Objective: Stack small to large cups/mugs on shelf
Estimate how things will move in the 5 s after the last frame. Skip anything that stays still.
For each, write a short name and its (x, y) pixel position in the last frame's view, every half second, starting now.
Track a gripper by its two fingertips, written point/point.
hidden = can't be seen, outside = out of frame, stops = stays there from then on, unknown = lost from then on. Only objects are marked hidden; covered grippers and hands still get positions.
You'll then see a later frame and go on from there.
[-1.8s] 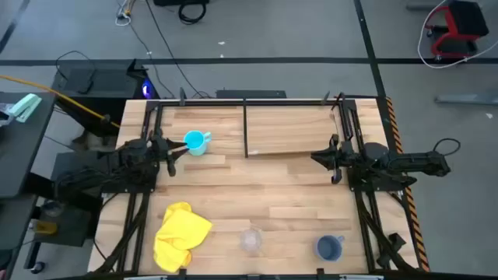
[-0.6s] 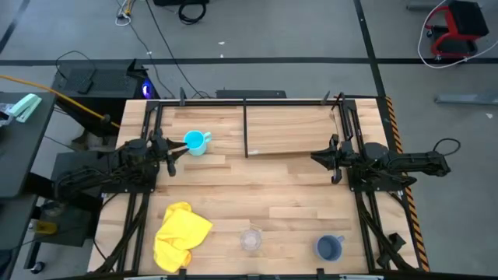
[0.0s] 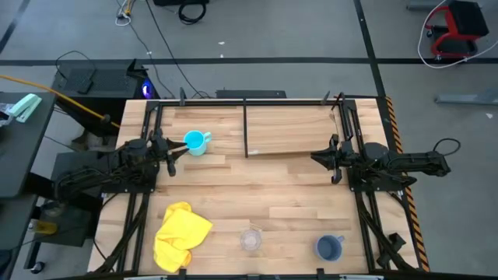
robot's left gripper: (187, 144)/(189, 149) (187, 144)/(189, 149) (187, 144)/(189, 149) (187, 143)/(189, 148) (187, 143)/(189, 148) (187, 139)/(189, 141) (182, 127)/(183, 131) (170, 119)/(174, 121) (181, 128)/(185, 130) (185, 128)/(189, 131) (186, 133)/(190, 136)

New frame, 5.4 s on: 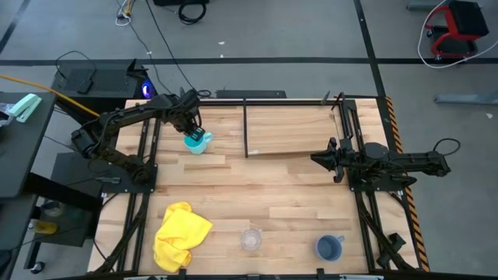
turquoise mug: (197, 142) (209, 156) (221, 171) (233, 185) (246, 188) (259, 192) (272, 195) stops
robot's left gripper: (189, 131)/(191, 132) (194, 132)/(194, 132) (206, 142)/(206, 142) (231, 172)/(231, 172) (257, 185)/(257, 186) (269, 178)/(269, 178) (273, 183)/(273, 184) (274, 182)/(273, 184) (261, 172)/(260, 177) (241, 200)/(241, 205) (249, 222)/(251, 229)
robot's right gripper: (311, 158)/(310, 156) (311, 157)/(311, 155) (312, 156)/(311, 154) (312, 157)/(311, 156) (312, 165)/(311, 163) (312, 166)/(311, 164) (311, 167)/(310, 165) (311, 167)/(310, 165) (311, 167)/(310, 165) stops

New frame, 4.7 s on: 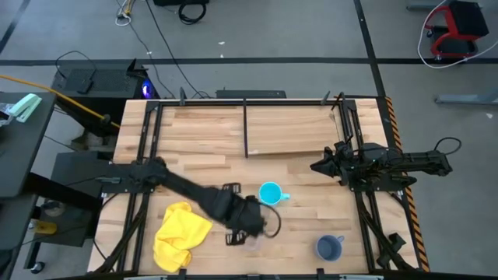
clear plastic cup: (251, 240) (251, 240) (251, 240) (251, 240) (250, 236) (246, 229) (243, 219) (244, 211) stops
robot's left gripper: (239, 210)/(240, 216) (247, 224)/(250, 231) (250, 227)/(254, 234) (247, 227)/(252, 233) (245, 224)/(245, 224) (240, 216)/(240, 216) (242, 203)/(242, 203) (248, 196)/(248, 196) (246, 203)/(246, 203) stops

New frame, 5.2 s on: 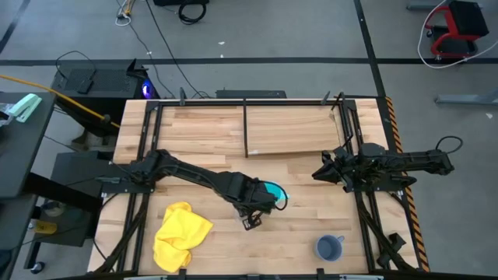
robot's left gripper: (246, 203)/(248, 208) (254, 234)/(256, 237) (239, 231)/(240, 231) (244, 227)/(246, 227) (256, 227)/(257, 228) (254, 224)/(254, 224) (236, 224)/(237, 224) (231, 216)/(232, 216) (228, 215)/(235, 214) (232, 214)/(238, 214) (229, 219)/(234, 218)
robot's right gripper: (313, 178)/(312, 176) (314, 179)/(312, 177) (314, 179)/(312, 177) (314, 179)/(312, 178) (317, 185)/(315, 183) (318, 187)/(316, 185) (319, 189)/(317, 187) stops

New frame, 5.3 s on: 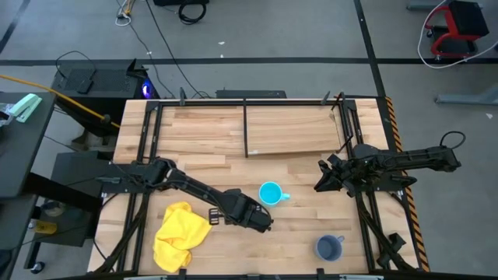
clear plastic cup: hidden hidden (258, 205) (256, 154) (263, 141) stops
robot's left gripper: (234, 217)/(237, 216) (243, 215)/(243, 215) (246, 193)/(246, 193) (250, 145)/(251, 145) (262, 126)/(262, 126) (262, 124)/(262, 124) (264, 129)/(264, 129) (262, 128)/(262, 128) (262, 127)/(262, 128) stops
robot's right gripper: (316, 191)/(314, 189) (316, 191)/(314, 189) (316, 190)/(314, 188) (311, 185)/(310, 183) (306, 179)/(305, 177) (304, 175)/(304, 172) (304, 175)/(303, 172) (304, 175)/(303, 172) (303, 172)/(303, 170) (302, 163)/(302, 161) (302, 163)/(303, 161)

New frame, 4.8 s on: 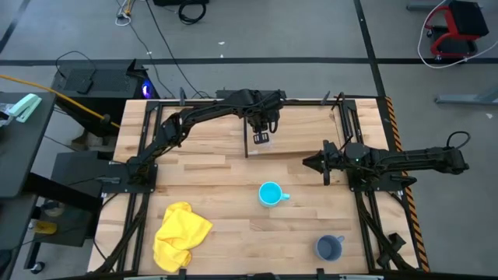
robot's left gripper: (262, 125)/(262, 128) (261, 120)/(262, 125) (261, 113)/(263, 118) (243, 124)/(244, 128) (224, 136)/(225, 138) (204, 132)/(205, 133) (211, 144)/(211, 144) (216, 142)/(217, 142) stops
robot's right gripper: (302, 163)/(303, 161) (302, 164)/(303, 161) (303, 161)/(303, 158) (301, 130)/(302, 127) (295, 112)/(297, 110) (283, 115)/(284, 113) (268, 123)/(270, 119) (270, 124)/(273, 120) (268, 128)/(270, 123) stops

